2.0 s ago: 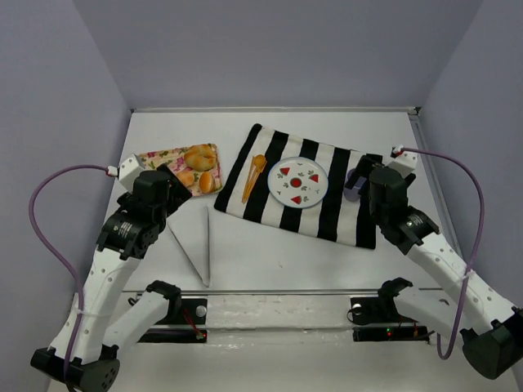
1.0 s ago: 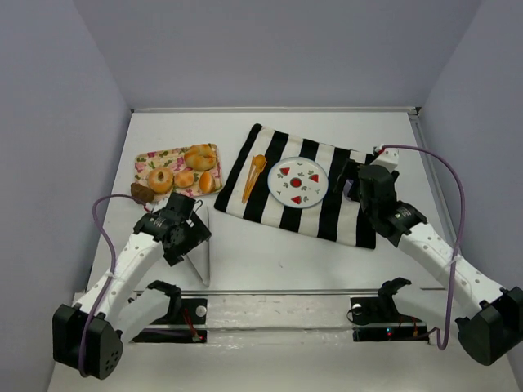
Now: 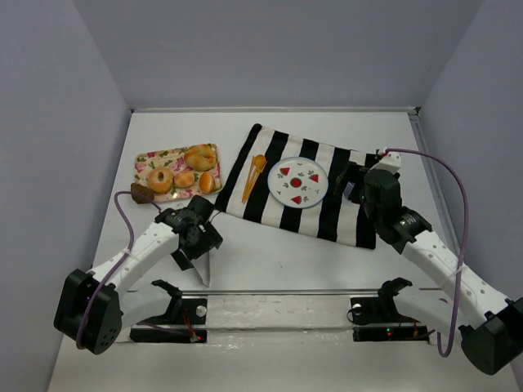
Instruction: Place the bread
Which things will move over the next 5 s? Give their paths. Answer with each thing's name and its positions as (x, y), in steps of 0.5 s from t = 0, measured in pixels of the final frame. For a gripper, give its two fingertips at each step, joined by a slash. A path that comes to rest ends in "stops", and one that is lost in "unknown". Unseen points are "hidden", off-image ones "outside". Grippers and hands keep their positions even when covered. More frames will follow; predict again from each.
metal tongs: (193, 238) (193, 238) (195, 236) (196, 230) (196, 227) (197, 230) (195, 200) (202, 184) (203, 187) (204, 185) (205, 192)
robot's left gripper: (193, 264)/(215, 247) (192, 269)/(213, 251) (192, 262)/(215, 246) (196, 256)/(218, 240) (198, 245)/(208, 238) (199, 251)/(208, 244) (205, 217)/(212, 212) (202, 201)/(216, 195) (195, 199)/(210, 199) (197, 195)/(211, 196) (199, 199)/(208, 200)

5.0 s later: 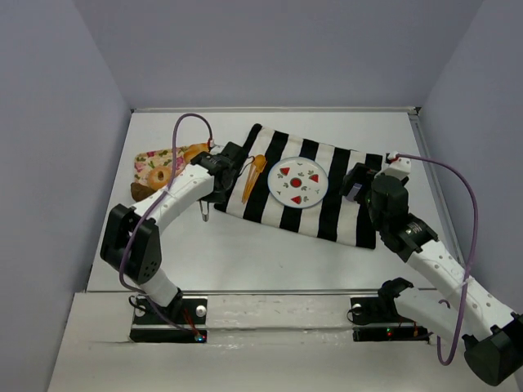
metal tongs: (205, 192) (210, 177) (269, 170) (298, 180) (293, 178) (272, 168) (200, 180) (188, 187) (188, 186) (186, 184) (185, 178)
small oblong bread roll: hidden hidden (293, 152) (313, 173) (318, 183) stops
robot's left gripper: (199, 199)/(208, 200) (200, 188)/(208, 188) (262, 174)/(269, 175) (290, 182)/(299, 185) (286, 187)/(299, 191) (266, 178)/(277, 180) (200, 195)/(212, 193) (187, 204)/(199, 200) (185, 202)/(202, 197) (183, 198)/(198, 194) (186, 197)/(197, 194)

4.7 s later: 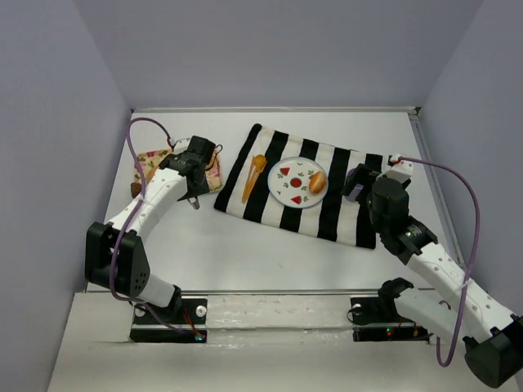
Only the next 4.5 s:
metal tongs: (186, 182) (184, 176) (235, 172) (280, 176) (284, 178) (247, 193) (211, 221) (207, 234) (206, 238) (205, 240)
small round bun: hidden hidden (279, 155) (290, 165) (295, 174) stops
robot's left gripper: (184, 196)/(197, 193) (186, 194)/(197, 190) (234, 177)/(245, 176) (278, 187)/(288, 190) (277, 185)/(291, 189) (231, 194)/(244, 193) (202, 240)/(214, 236) (200, 260)/(220, 253) (202, 241)/(229, 230) (209, 176)/(237, 164)

